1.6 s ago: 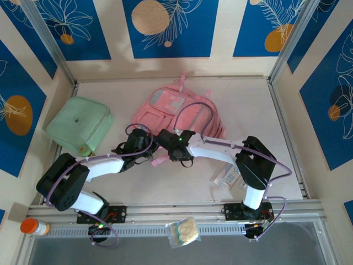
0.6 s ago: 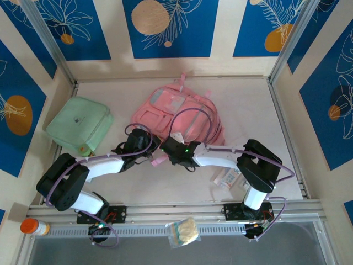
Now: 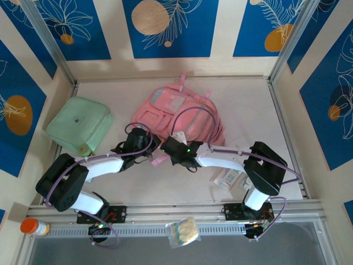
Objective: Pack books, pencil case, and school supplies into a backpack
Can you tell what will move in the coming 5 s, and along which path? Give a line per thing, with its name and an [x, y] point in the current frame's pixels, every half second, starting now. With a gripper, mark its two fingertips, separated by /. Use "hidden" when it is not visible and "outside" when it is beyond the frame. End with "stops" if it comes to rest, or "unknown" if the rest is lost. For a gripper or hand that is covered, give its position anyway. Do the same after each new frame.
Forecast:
pink backpack: [177, 118] [176, 117] [176, 116] [178, 115] [179, 115] [182, 115] [184, 116] [184, 116] [181, 117] [172, 119] [170, 120]
left gripper: [160, 142]/[161, 144] [157, 138]/[158, 140] [155, 134]/[156, 136] [156, 131]/[158, 133] [158, 129]/[159, 130] [158, 130]/[156, 134] [161, 138]/[158, 147] [169, 148]/[171, 153] [166, 147]/[167, 150] [152, 139]/[153, 140] [151, 141]/[148, 147]
right gripper: [162, 146]/[163, 148] [173, 144]/[174, 146] [181, 143]/[182, 145] [182, 142]/[183, 144] [182, 142]/[183, 144] [177, 143]/[178, 145] [167, 145]/[168, 147] [166, 146]/[167, 148] [168, 145]/[169, 147] [174, 142]/[175, 144] [169, 143]/[170, 145]

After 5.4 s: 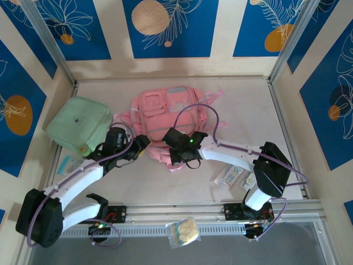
left gripper: [151, 143]/[143, 152] [155, 146]/[152, 151] [153, 145]/[153, 147] [144, 138]/[144, 141] [140, 133]/[140, 135] [140, 128]/[138, 132] [161, 142]/[156, 150] [173, 148]/[170, 154] [172, 148]/[172, 152] [164, 148]/[164, 151] [153, 148]/[154, 150]
right gripper: [165, 144]/[166, 146] [165, 143]/[166, 145] [173, 140]/[174, 142] [185, 136]/[186, 138] [183, 138]/[183, 140] [177, 141]/[178, 143] [175, 142]/[176, 144] [174, 143]/[174, 146] [173, 144]/[173, 147] [170, 143]/[170, 146] [167, 141]/[167, 146]

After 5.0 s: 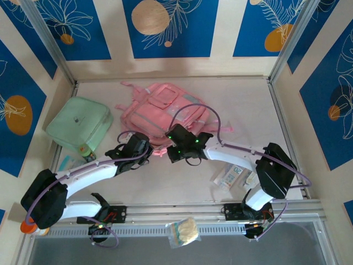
left gripper: [153, 148]/[154, 150] [153, 146]/[154, 149] [153, 146]/[154, 149] [151, 147]/[151, 149] [146, 146]/[147, 149] [145, 146]/[145, 149] [149, 146]/[150, 149] [154, 146]/[154, 149] [156, 147]/[156, 149] [154, 149]/[154, 151] [153, 150]/[153, 152]
right gripper: [167, 141]/[167, 146] [153, 139]/[156, 148] [153, 143]/[154, 146] [166, 138]/[167, 140] [175, 133]/[176, 136] [180, 131]/[181, 133] [181, 130]/[182, 132] [182, 129]/[183, 131] [181, 128]/[184, 131] [178, 128]/[184, 133] [181, 124]/[187, 128]

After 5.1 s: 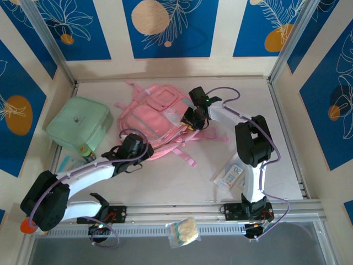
pink backpack: [158, 120] [161, 117] [168, 114] stops
left gripper: [153, 150]/[153, 152] [152, 145]/[152, 147] [148, 133]/[149, 135] [163, 131]/[163, 136] [178, 129]/[177, 136] [188, 127]/[187, 135] [188, 128]/[187, 133] [184, 130]/[184, 132] [181, 129]/[181, 131] [177, 130]/[178, 133] [172, 134]/[173, 136]
right gripper: [182, 123]/[188, 127] [185, 120]/[186, 123] [188, 121]/[190, 124] [189, 121]/[190, 123] [189, 121]/[191, 123] [190, 121]/[191, 123] [189, 120]/[191, 122] [189, 121]/[190, 123] [189, 121]/[190, 124] [187, 120]/[189, 123] [186, 120]/[188, 122]

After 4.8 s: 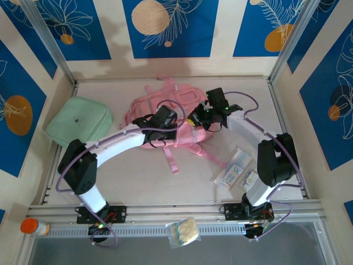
left gripper: [175, 131]/[175, 134] [168, 137]/[169, 140] [167, 137]/[167, 140] [169, 137]/[169, 140] [171, 139]/[172, 142] [172, 139]/[172, 142] [160, 141]/[161, 144] stops
right gripper: [186, 120]/[188, 122] [185, 120]/[187, 122] [186, 120]/[188, 122] [189, 107]/[191, 109] [187, 116]/[193, 124] [173, 128]/[178, 134] [185, 120]/[187, 123] [179, 124]/[186, 132] [168, 135]/[174, 142] [170, 133]/[173, 136] [177, 126]/[182, 131]

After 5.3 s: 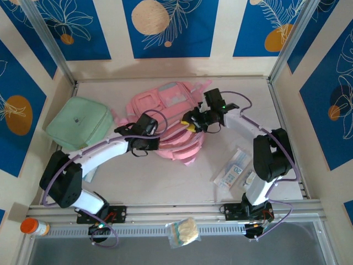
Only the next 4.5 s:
clear packet of pens: [233, 169] [233, 169] [233, 169] [233, 169] [233, 169] [233, 169] [228, 169] [219, 166] stops
left gripper: [158, 141]/[158, 144] [155, 138]/[156, 140] [150, 132]/[151, 134] [147, 127]/[147, 131] [166, 138]/[165, 144] [187, 150]/[186, 157] [195, 151]/[193, 159] [201, 154]/[199, 162] [206, 156]/[204, 165] [209, 156]/[207, 166]
right gripper: [181, 122]/[187, 129] [180, 125]/[184, 129] [180, 126]/[182, 128] [179, 126]/[184, 130] [203, 136]/[219, 149] [223, 150]/[239, 166] [218, 151]/[234, 166] [214, 144]/[232, 162] [214, 148]/[231, 164] [216, 151]/[231, 167]

